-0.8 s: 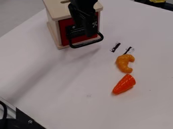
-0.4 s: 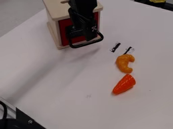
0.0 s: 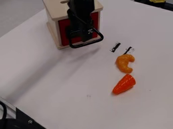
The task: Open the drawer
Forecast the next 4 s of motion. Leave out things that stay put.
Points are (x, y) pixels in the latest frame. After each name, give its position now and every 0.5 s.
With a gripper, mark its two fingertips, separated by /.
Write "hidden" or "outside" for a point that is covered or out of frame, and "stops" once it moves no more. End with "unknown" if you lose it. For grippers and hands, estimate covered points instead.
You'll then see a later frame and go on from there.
red-fronted wooden drawer: (74, 23) (74, 23) (74, 23) (75, 24) (76, 26) (79, 31) (83, 37) (84, 39) (85, 41)
black robot gripper: (87, 40)/(77, 32) (86, 52)/(75, 40) (89, 56)/(80, 43) (91, 53)/(87, 48) (93, 52)/(90, 51) (97, 61)/(93, 58) (103, 69)/(98, 66) (104, 72)/(98, 64) (105, 75)/(97, 62)

